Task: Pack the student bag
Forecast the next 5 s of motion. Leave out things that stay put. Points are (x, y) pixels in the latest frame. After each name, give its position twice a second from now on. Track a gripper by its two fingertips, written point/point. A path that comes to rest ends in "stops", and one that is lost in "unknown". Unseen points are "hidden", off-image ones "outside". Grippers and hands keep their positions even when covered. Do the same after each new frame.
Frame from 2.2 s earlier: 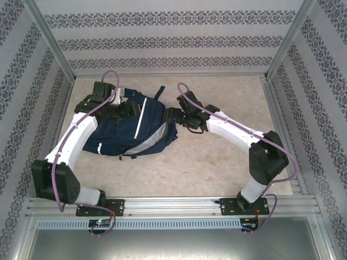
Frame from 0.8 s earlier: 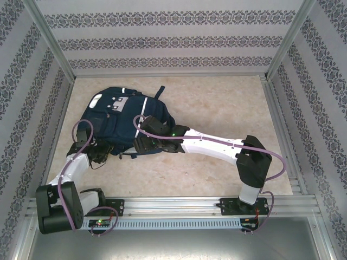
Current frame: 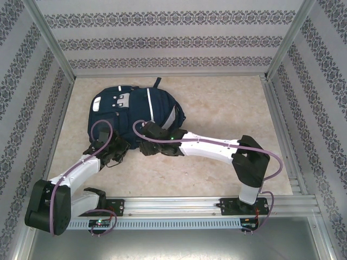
robot's left gripper: (129, 147)/(129, 147) (129, 147)/(129, 147) (130, 143)/(130, 143) (130, 142)/(130, 142) (119, 143)/(119, 143) (110, 144)/(111, 144) (128, 157)/(132, 149) (137, 155)/(140, 149) (134, 149)/(134, 149) (104, 152)/(104, 152) (126, 154)/(128, 149)
robot's right gripper: (144, 147)/(153, 144) (140, 150)/(146, 147) (137, 148)/(143, 145) (141, 146)/(143, 145) (155, 144)/(157, 144) (160, 143)/(161, 143) (150, 149)/(151, 149) (147, 153)/(147, 152) (147, 151)/(147, 151) (172, 142)/(173, 142) (159, 151)/(160, 151)

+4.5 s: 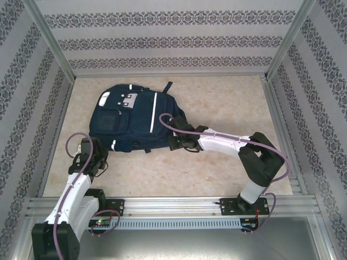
navy blue backpack: (136, 119) (133, 118) (130, 118) (126, 118) (122, 118) (119, 117) stops
robot's left gripper: (104, 152)/(105, 152) (126, 154)/(127, 149) (137, 158)/(141, 151) (135, 151)/(135, 151) (112, 148)/(112, 148) (102, 151)/(105, 143) (126, 159)/(130, 148) (121, 152)/(121, 151) (114, 155)/(114, 155) (134, 147)/(134, 147) (130, 144)/(133, 139)
robot's right gripper: (172, 142)/(173, 142) (159, 151)/(160, 150) (149, 156)/(149, 156) (155, 152)/(156, 152) (159, 143)/(160, 143) (135, 151)/(136, 151) (133, 154)/(133, 154) (143, 149)/(144, 149) (160, 137)/(162, 136) (149, 145)/(152, 144) (143, 153)/(148, 151)

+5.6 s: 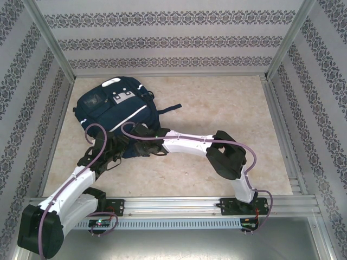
robot's left gripper: (123, 147)/(127, 140) (124, 147)/(127, 141) (124, 147)/(128, 141) (125, 147)/(128, 141) (134, 152)/(138, 143) (127, 148)/(127, 148) (116, 153)/(116, 153) (131, 148)/(131, 148) stops
robot's right gripper: (139, 149)/(147, 146) (146, 148)/(151, 146) (146, 148)/(153, 145) (148, 146)/(148, 146) (148, 148)/(148, 148) (154, 144)/(154, 144) (154, 141)/(157, 140) (139, 147)/(145, 145) (137, 149)/(142, 148) (139, 152)/(144, 150) (143, 150)/(143, 150)

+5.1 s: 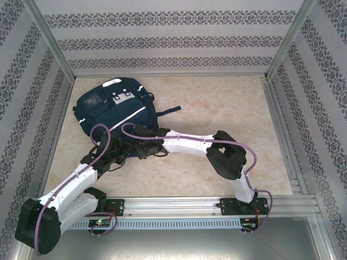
navy blue backpack: (118, 116) (117, 119) (116, 122) (117, 122) (117, 122) (116, 125) (120, 122) (125, 121) (127, 118) (129, 115) (133, 112)
robot's left gripper: (130, 147)/(130, 147) (123, 147)/(123, 147) (96, 151)/(98, 147) (118, 154)/(122, 143) (127, 147)/(127, 147) (115, 147)/(115, 146) (124, 140)/(124, 140) (139, 135)/(153, 123) (75, 133)/(95, 123) (86, 126)/(104, 120) (98, 115)/(116, 112)
robot's right gripper: (143, 150)/(144, 150) (158, 138)/(158, 138) (143, 145)/(143, 145) (138, 149)/(138, 149) (138, 149)/(139, 149) (151, 130)/(151, 130) (155, 124)/(157, 123) (189, 106)/(204, 104) (217, 119)/(237, 118) (223, 121)/(243, 121) (225, 119)/(243, 119)

